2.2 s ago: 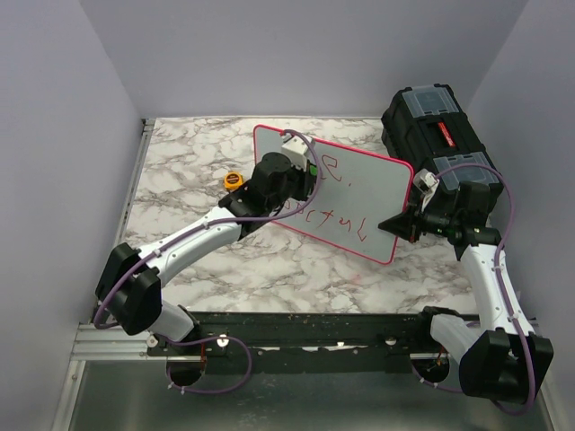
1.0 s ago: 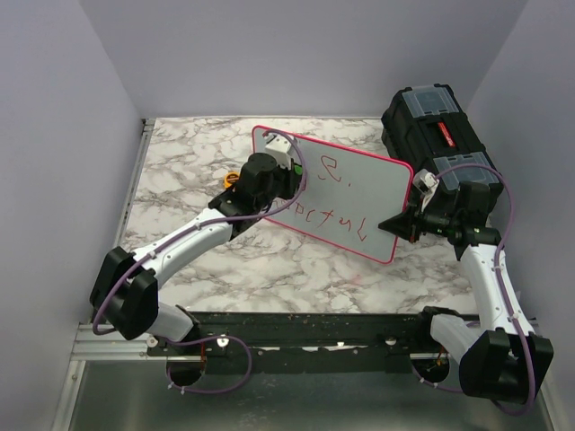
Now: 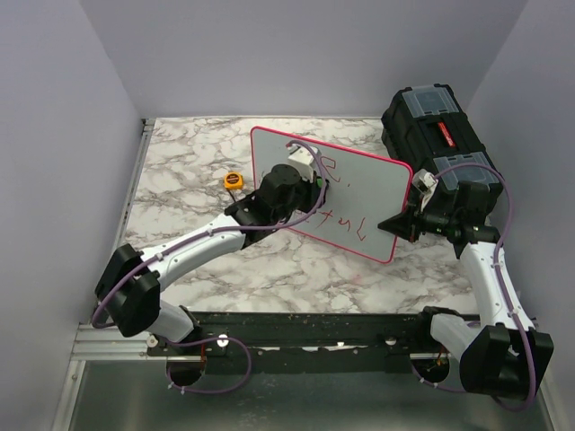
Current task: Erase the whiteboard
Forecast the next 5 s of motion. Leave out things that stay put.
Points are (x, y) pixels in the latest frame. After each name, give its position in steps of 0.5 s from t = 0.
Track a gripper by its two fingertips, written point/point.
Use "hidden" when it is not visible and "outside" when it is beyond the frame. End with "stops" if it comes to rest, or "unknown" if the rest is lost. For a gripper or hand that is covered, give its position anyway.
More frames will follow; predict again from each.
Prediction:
green and black eraser: (320, 189) (311, 186) (331, 192) (331, 189) (327, 188) (348, 189) (329, 185) (358, 197) (339, 185) (331, 205) (323, 186)
robot's left gripper: (320, 189)/(321, 189) (305, 183)/(306, 183) (327, 189)/(328, 189) (321, 185)/(322, 185) (326, 189)/(327, 189) (354, 187)/(355, 188) (329, 183)/(330, 183) (360, 196)/(361, 196) (340, 181)/(341, 181) (331, 206)/(332, 206) (327, 184)/(327, 184)

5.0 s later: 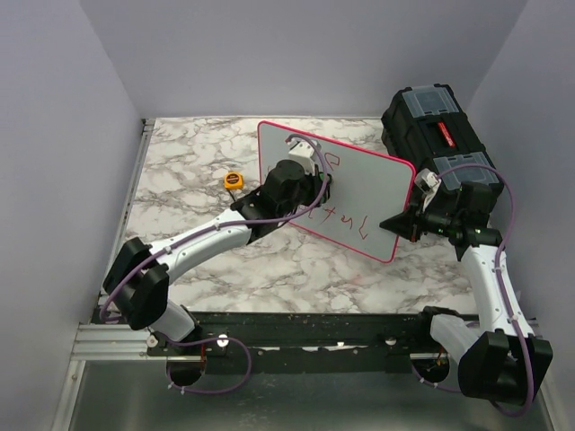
green and black eraser: (323, 187) (328, 181) (311, 179) (315, 179) (308, 175) (320, 176) (329, 176) (325, 174) (309, 165) (319, 168) (329, 170)
robot's left gripper: (325, 185)/(326, 185) (329, 178)/(330, 178) (309, 175)/(309, 175) (315, 175)/(316, 175) (323, 183)/(324, 183) (306, 171)/(307, 171) (325, 171)/(325, 171) (319, 169)/(320, 169) (311, 162)/(312, 162) (315, 163)/(315, 164) (332, 170)/(333, 170)

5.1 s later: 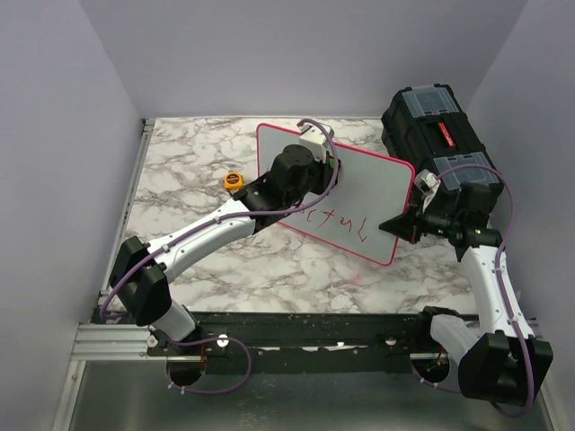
green and black eraser: (332, 171) (319, 163) (326, 165) (324, 163) (330, 164) (337, 168) (340, 169) (326, 161) (339, 173) (323, 168) (327, 171)
robot's left gripper: (332, 169)/(332, 169) (321, 161)/(321, 161) (325, 162)/(326, 162) (326, 162)/(327, 162) (319, 157)/(319, 157) (334, 164)/(335, 164) (340, 167)/(341, 167) (326, 158)/(327, 159) (339, 172)/(340, 172) (323, 166)/(324, 167) (333, 177)/(334, 177)

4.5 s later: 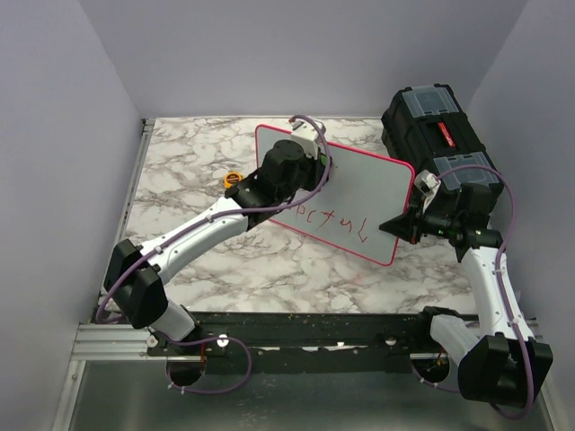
green and black eraser: (323, 168) (327, 171) (332, 175) (332, 174) (282, 167) (261, 178) (265, 179) (256, 178) (259, 183) (266, 187) (264, 186)
robot's left gripper: (324, 167)/(325, 167) (332, 177)/(333, 177) (332, 174)/(333, 175) (330, 172)/(331, 172) (283, 166)/(283, 166) (263, 176)/(263, 176) (267, 176)/(268, 176) (263, 179)/(263, 179) (255, 179)/(256, 179) (267, 184)/(268, 184) (267, 183)/(267, 184)

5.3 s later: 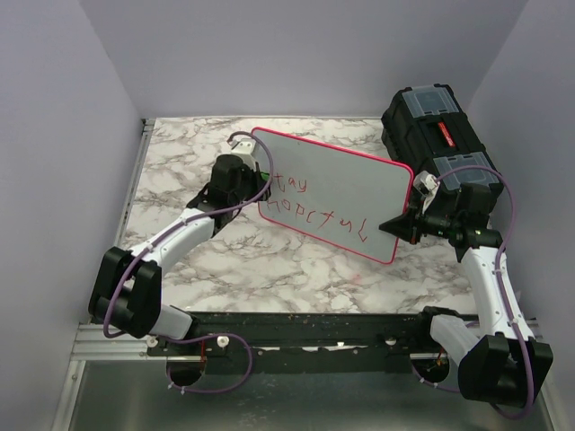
green and black eraser: (262, 185) (264, 181) (250, 178) (254, 181) (254, 182) (254, 182) (253, 182) (261, 183) (264, 180) (263, 182) (265, 188)
robot's left gripper: (265, 183)/(266, 183) (268, 179)/(269, 179) (254, 176)/(254, 177) (262, 181)/(263, 181) (273, 187)/(274, 188) (260, 182)/(261, 182) (257, 182)/(258, 182) (266, 184)/(267, 184) (265, 181)/(266, 181) (266, 173)/(266, 173) (267, 191)/(267, 191)

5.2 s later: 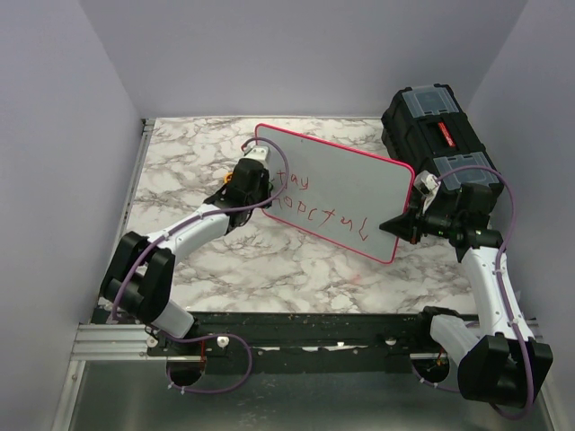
green and black eraser: (265, 190) (265, 183) (261, 177) (257, 171) (259, 181) (260, 187) (261, 194) (268, 175) (273, 181) (274, 182) (279, 188)
robot's left gripper: (268, 192)/(269, 192) (271, 176)/(272, 176) (267, 197)/(267, 197) (260, 169)/(261, 169) (261, 193)/(262, 193) (264, 170)/(265, 170) (266, 192)/(267, 192) (272, 167)/(273, 167) (278, 185)/(279, 185) (278, 172)/(279, 173) (284, 185)/(285, 186)

